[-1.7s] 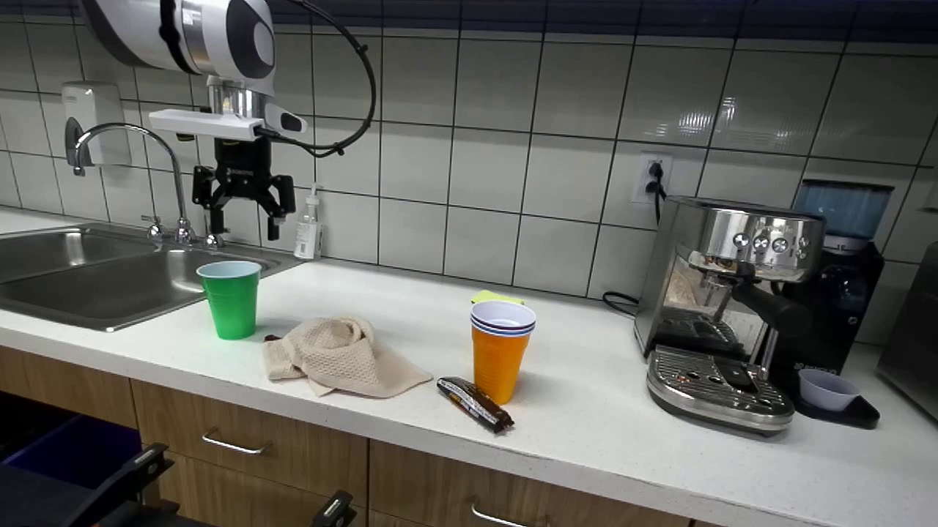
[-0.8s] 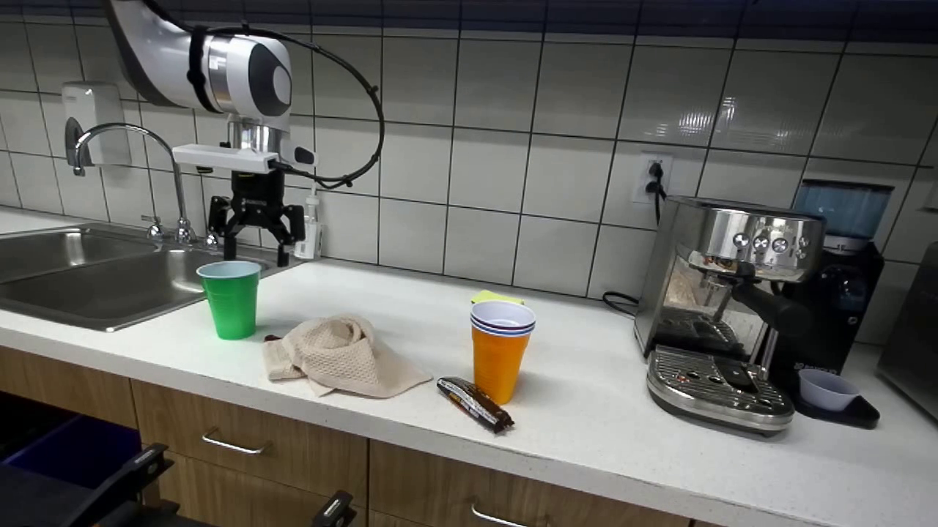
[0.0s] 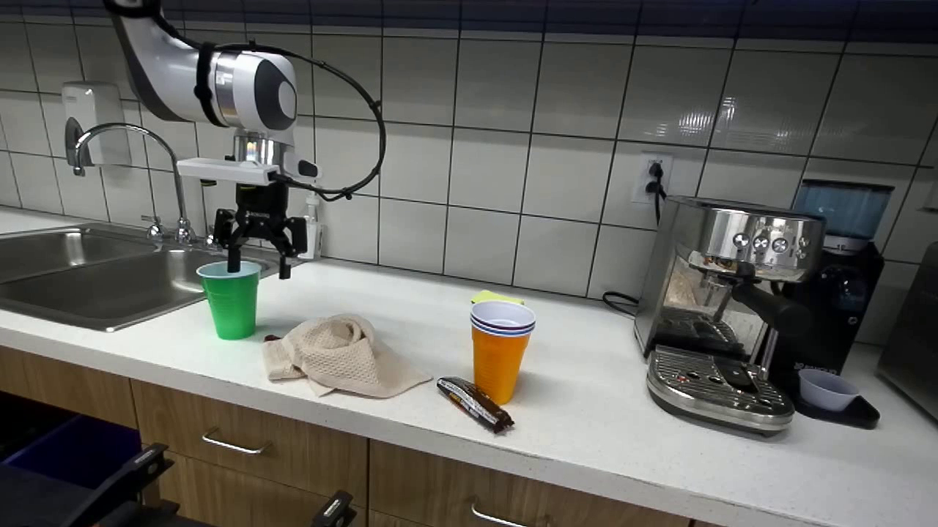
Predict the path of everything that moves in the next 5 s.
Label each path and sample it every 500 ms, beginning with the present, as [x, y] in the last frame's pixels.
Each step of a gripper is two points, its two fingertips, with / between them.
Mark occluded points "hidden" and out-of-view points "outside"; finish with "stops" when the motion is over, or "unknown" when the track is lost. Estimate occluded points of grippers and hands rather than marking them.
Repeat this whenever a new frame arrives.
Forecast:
green plastic cup: [232, 299] [232, 299] [232, 299] [234, 298] [237, 286] [243, 259] [265, 242] [286, 225] [314, 213] [350, 210] [394, 215]
gripper: [284, 278]/[235, 273] [279, 284]/[231, 278] [266, 291]/[243, 288] [257, 287]/[254, 286] [258, 277]/[256, 277] [262, 246]/[260, 245] [280, 221]/[278, 220] [304, 207]/[301, 207] [330, 200]/[328, 199] [368, 197]/[366, 196] [410, 203]/[408, 203]

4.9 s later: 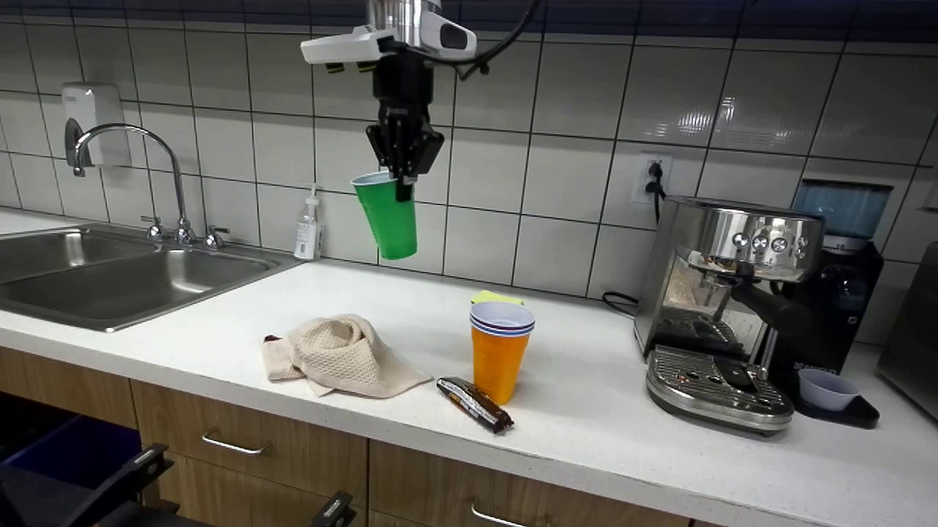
green plastic cup: [388, 214] [427, 225] [460, 236] [480, 247] [488, 257] [492, 268] [494, 277] [495, 285] [495, 293] [497, 316] [498, 341]
gripper: [405, 202]/[403, 201] [446, 214]/[443, 213] [477, 223]/[475, 222] [499, 236]/[497, 235] [503, 243]/[501, 242] [503, 258]/[501, 257] [514, 262]/[512, 262] [515, 273]/[513, 272] [512, 282]/[510, 281] [514, 288]/[504, 284] [529, 285]/[495, 271]

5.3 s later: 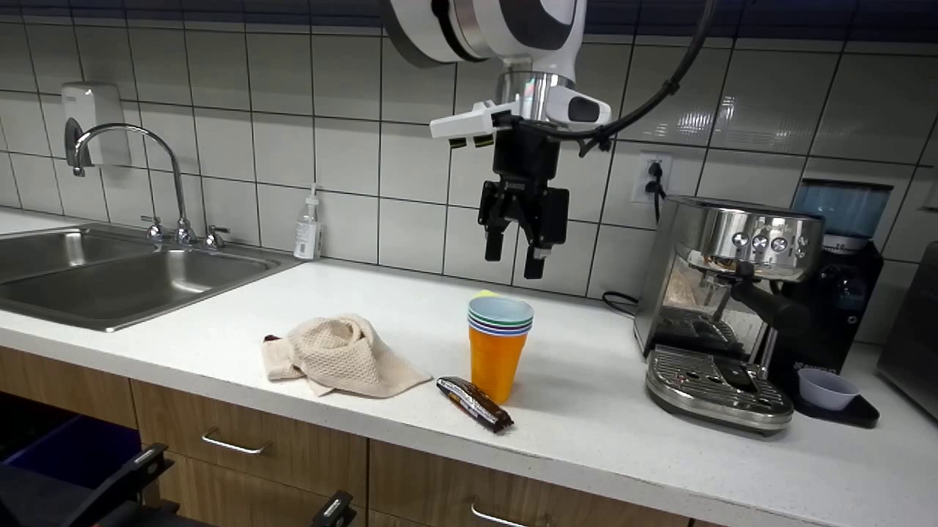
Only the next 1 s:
gripper: [534, 279]/[493, 263] [522, 265]/[482, 251] [491, 235]/[451, 224]

